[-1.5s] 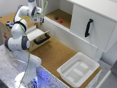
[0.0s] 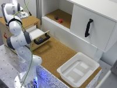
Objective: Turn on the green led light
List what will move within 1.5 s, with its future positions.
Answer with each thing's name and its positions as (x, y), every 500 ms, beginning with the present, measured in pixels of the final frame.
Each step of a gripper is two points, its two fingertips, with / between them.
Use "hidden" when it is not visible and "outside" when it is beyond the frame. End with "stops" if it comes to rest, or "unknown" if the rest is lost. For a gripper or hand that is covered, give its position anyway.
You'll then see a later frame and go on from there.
gripper: (21, 20)/(14, 22) (18, 20)/(12, 22) (15, 21)/(13, 22) (15, 23)/(15, 23)

